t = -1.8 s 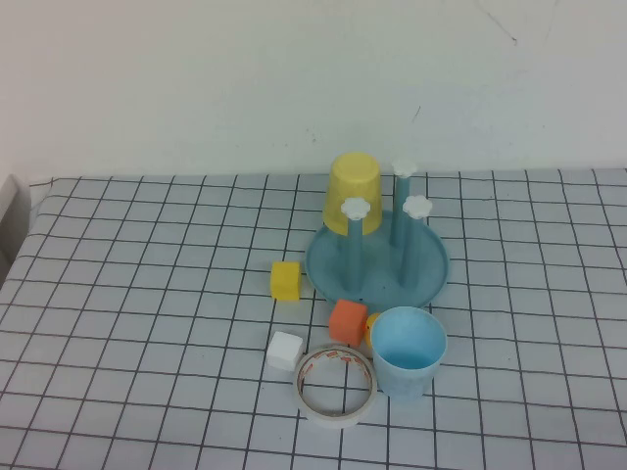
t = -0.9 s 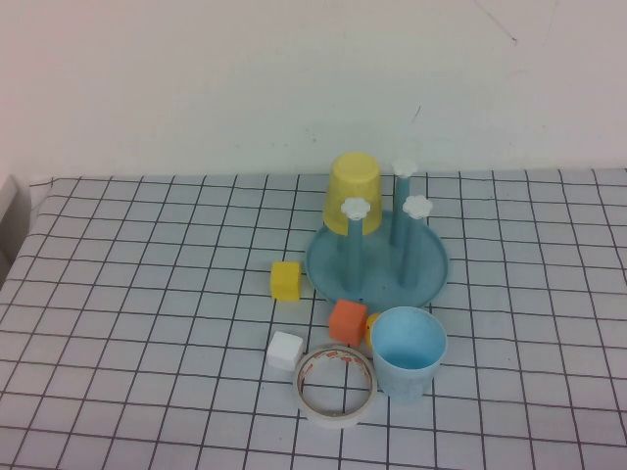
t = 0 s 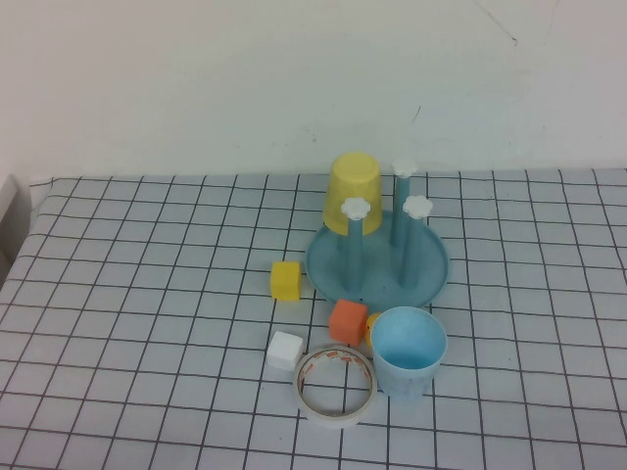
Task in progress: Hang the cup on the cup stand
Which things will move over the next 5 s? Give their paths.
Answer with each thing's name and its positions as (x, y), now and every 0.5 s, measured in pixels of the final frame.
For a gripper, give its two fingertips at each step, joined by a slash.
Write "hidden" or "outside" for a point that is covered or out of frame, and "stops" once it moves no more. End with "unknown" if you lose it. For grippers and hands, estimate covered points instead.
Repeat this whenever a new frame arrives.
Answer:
light blue cup: (408, 351) (408, 351) (408, 351) (408, 351) (408, 351) (408, 351) (408, 351) (408, 351) (408, 351) (402, 347) (375, 331)
robot's left gripper: outside outside (40, 466)/(40, 465) (24, 445)/(24, 445) (79, 363)/(80, 363) (202, 347)/(202, 347) (311, 333)/(311, 333) (370, 309)/(398, 340) (378, 301)/(414, 333) (382, 330)/(397, 343) (389, 285)/(390, 286)

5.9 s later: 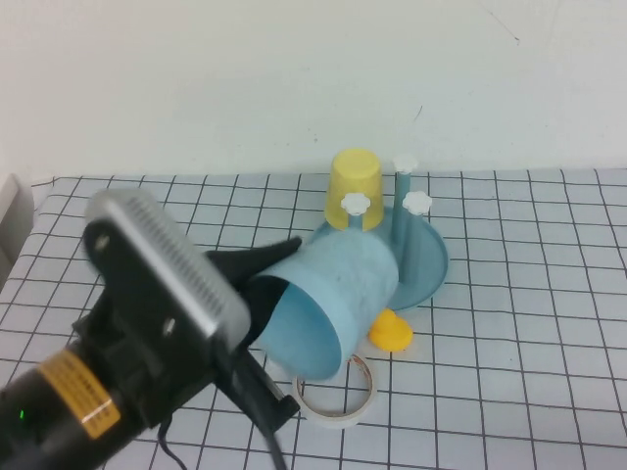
light blue cup: (325, 301) (339, 272) (352, 244) (353, 230) (346, 227) (355, 233) (355, 234) (385, 168) (414, 115) (428, 115) (413, 131)
robot's left gripper: (305, 252)/(306, 254) (311, 173)/(314, 175) (327, 187)/(329, 188) (326, 185)/(328, 186) (321, 182)/(323, 184) (327, 185)/(329, 187) (328, 186)/(330, 188) (307, 166)/(347, 196) (221, 213)/(245, 224) (173, 321)/(173, 321) (152, 326)/(152, 326)
robot's right gripper: outside outside (583, 215)/(574, 266) (438, 164)/(449, 221) (363, 171)/(386, 225) (355, 171)/(381, 224) (353, 177)/(376, 223) (353, 130)/(380, 164) (417, 89)/(472, 75) (402, 98)/(456, 78) (384, 126)/(432, 104)

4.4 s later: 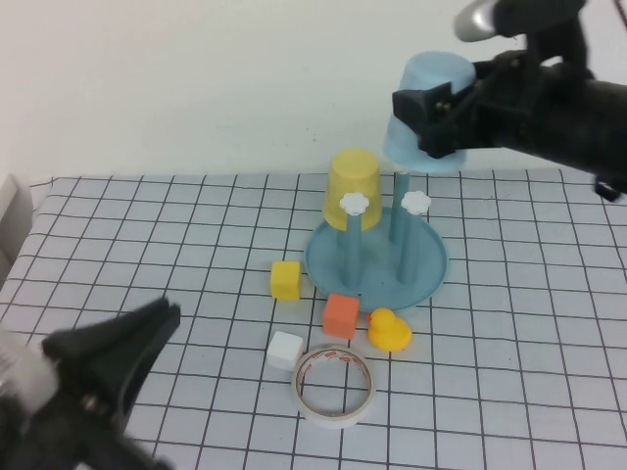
light blue cup: (431, 112) (414, 129) (407, 136) (407, 179) stops
robot's left gripper: (179, 306)/(180, 306) (152, 326)/(152, 326) (151, 326)/(151, 326) (141, 321)/(141, 321) (110, 307)/(110, 307) (75, 358)/(76, 358) (50, 388)/(50, 388) stops
robot's right gripper: (405, 101)/(460, 80) (388, 120)/(437, 100) (381, 128)/(427, 107) (397, 152)/(449, 129) (424, 102)/(463, 91) (582, 48)/(582, 48) outside outside outside outside outside

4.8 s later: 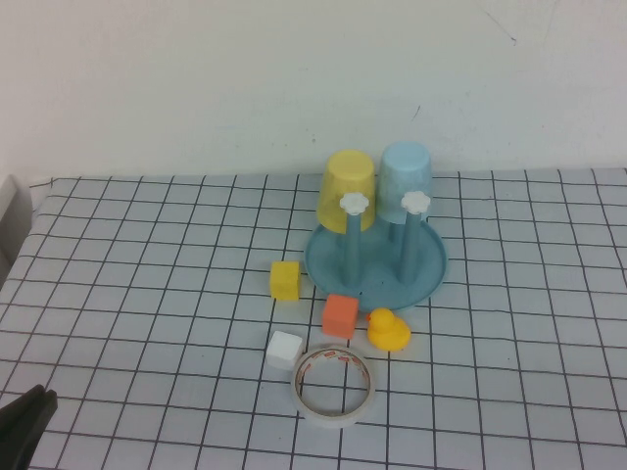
robot's left gripper: (52, 391)/(52, 391) (52, 391)/(52, 391) (52, 391)/(52, 391) (52, 391)/(52, 391) (52, 391)/(52, 391) (52, 391)/(52, 391) (52, 391)/(52, 391) (49, 390)/(49, 390) (42, 400)/(42, 400) outside outside

